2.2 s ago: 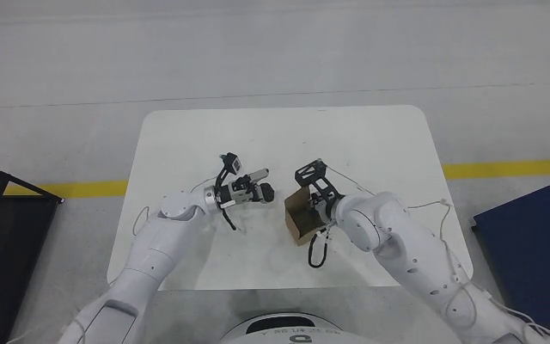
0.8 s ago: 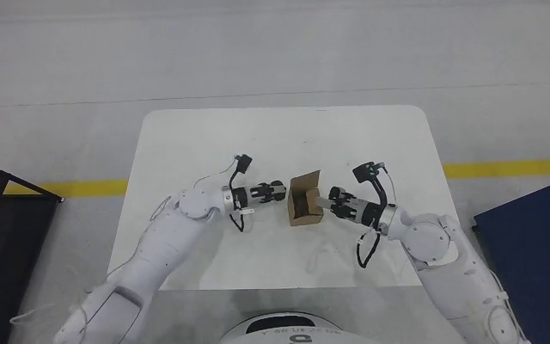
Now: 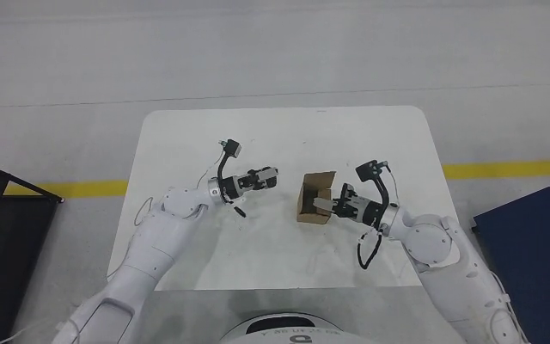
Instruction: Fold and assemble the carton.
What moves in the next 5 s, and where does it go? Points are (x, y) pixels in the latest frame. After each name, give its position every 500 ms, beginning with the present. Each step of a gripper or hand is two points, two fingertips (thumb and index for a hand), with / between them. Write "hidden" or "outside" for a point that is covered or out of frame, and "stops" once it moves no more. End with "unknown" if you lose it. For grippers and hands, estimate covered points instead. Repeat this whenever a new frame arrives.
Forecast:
robot's left gripper: (275, 175)/(278, 171) (275, 175)/(277, 171) (273, 169)/(290, 196) (269, 177)/(292, 207) (287, 189)/(298, 199) (295, 190)/(310, 202) (294, 185)/(316, 203) (285, 186)/(314, 208) (301, 190)/(312, 198) (285, 178)/(313, 198) (283, 173)/(308, 188)
robot's right gripper: (313, 202)/(338, 190) (313, 202)/(338, 190) (346, 203)/(360, 186) (344, 215)/(358, 193) (331, 230)/(345, 203) (322, 236)/(338, 208) (317, 240)/(334, 210) (318, 239)/(334, 209) (316, 239)/(333, 209) (316, 235)/(334, 204) (319, 232)/(337, 201)

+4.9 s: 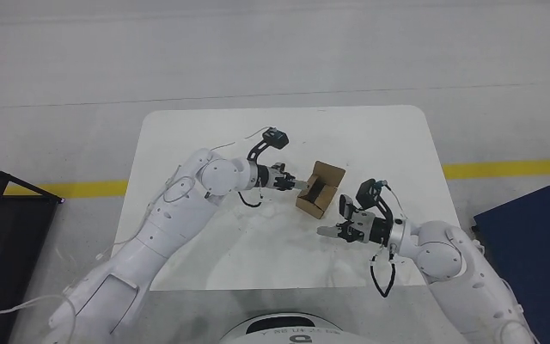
brown cardboard carton: (320, 190) (320, 190) (320, 188) (315, 187) (312, 191) (310, 194) (308, 198) (306, 196) (303, 196) (309, 196) (313, 195)
robot's left gripper: (281, 172)/(309, 188) (292, 175)/(313, 189) (305, 181)/(313, 187) (306, 182)/(307, 182) (275, 174)/(302, 191) (258, 182)/(285, 211) (269, 174)/(296, 206) (261, 177)/(289, 205) (260, 175)/(288, 204) (264, 171)/(293, 199) (266, 169)/(296, 196)
robot's right gripper: (317, 233)/(335, 201) (316, 235)/(333, 204) (310, 236)/(327, 205) (310, 231)/(327, 200) (309, 220)/(331, 189) (311, 201)/(332, 167) (299, 223)/(315, 186) (295, 222)/(310, 187) (291, 222)/(307, 188) (292, 224)/(308, 190) (302, 210)/(315, 178)

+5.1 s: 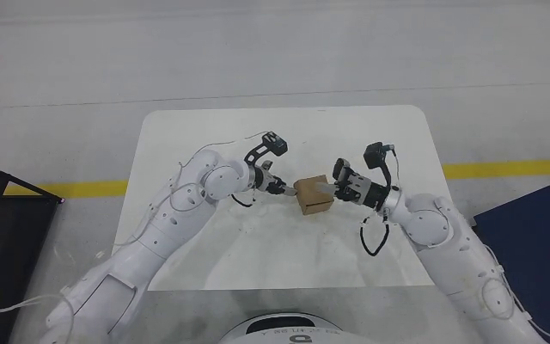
robot's left gripper: (267, 167)/(297, 195) (269, 165)/(298, 193) (267, 167)/(296, 194) (272, 166)/(302, 193) (270, 164)/(300, 191) (273, 163)/(302, 190) (273, 163)/(302, 190) (272, 163)/(302, 190) (272, 159)/(303, 186) (280, 158)/(309, 186) (281, 162)/(308, 191)
robot's right gripper: (315, 187)/(332, 164) (313, 195)/(343, 177) (314, 194)/(333, 183) (312, 196)/(333, 183) (311, 197)/(332, 184) (309, 201)/(339, 182) (309, 201)/(339, 182) (313, 194)/(327, 185) stops

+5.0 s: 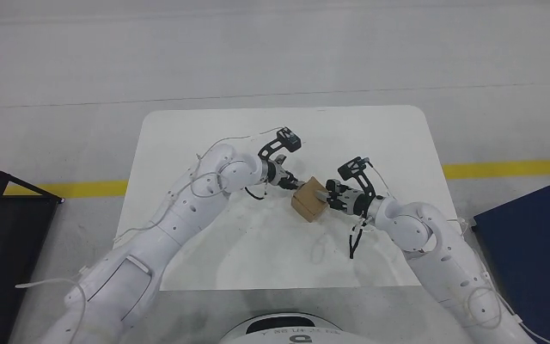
brown cardboard carton: (310, 199) (310, 200) (311, 200) (313, 201) (314, 202) (315, 207) (315, 206) (316, 202) (321, 197) (324, 193) (326, 190)
robot's left gripper: (281, 161)/(308, 190) (279, 161)/(306, 191) (283, 157)/(310, 185) (268, 163)/(295, 189) (269, 169)/(296, 195) (274, 170)/(301, 198) (274, 170)/(301, 196) (267, 175)/(295, 200) (278, 184)/(302, 213) (298, 182)/(322, 211) (297, 174)/(321, 203)
robot's right gripper: (314, 193)/(326, 186) (314, 193)/(326, 186) (314, 193)/(326, 186) (318, 210)/(344, 184) (306, 235)/(332, 205) (303, 232)/(328, 202) (302, 228)/(328, 199) (308, 218)/(336, 191) (325, 203)/(359, 177) (318, 217)/(349, 182) (310, 205)/(341, 177)

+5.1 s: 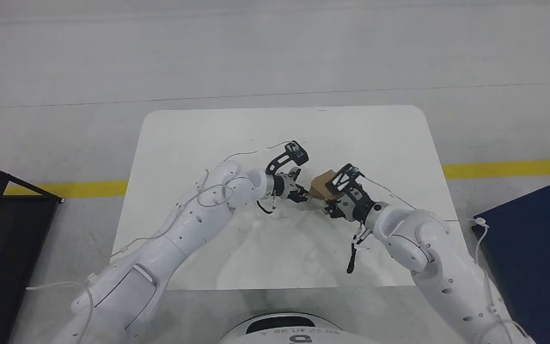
robot's left gripper: (297, 174)/(321, 203) (297, 174)/(321, 203) (297, 173)/(321, 203) (273, 158)/(301, 187) stops
robot's right gripper: (309, 205)/(341, 176) (317, 189)/(336, 172) (313, 192)/(339, 169) (315, 194)/(339, 173) (312, 198)/(338, 173) (316, 197)/(343, 172) (332, 181)/(332, 180) (336, 179)/(337, 178) (314, 195)/(332, 177) (327, 186)/(363, 165) (325, 186)/(350, 173)

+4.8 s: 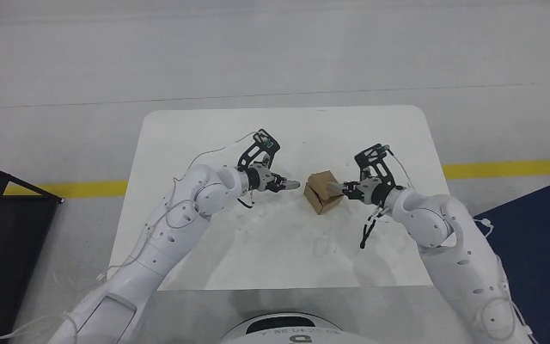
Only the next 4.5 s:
robot's left gripper: (271, 158)/(300, 187) (271, 158)/(300, 187) (264, 168)/(294, 197) (275, 168)/(296, 200) (283, 161)/(307, 195) (284, 156)/(309, 189) stops
robot's right gripper: (326, 187)/(359, 170) (325, 187)/(350, 176) (326, 187)/(348, 179) (329, 183)/(347, 178) (327, 181)/(345, 177) (326, 184)/(340, 182) (320, 187)/(334, 185) (317, 187)/(333, 184) (318, 187)/(338, 183) (325, 188)/(344, 186)

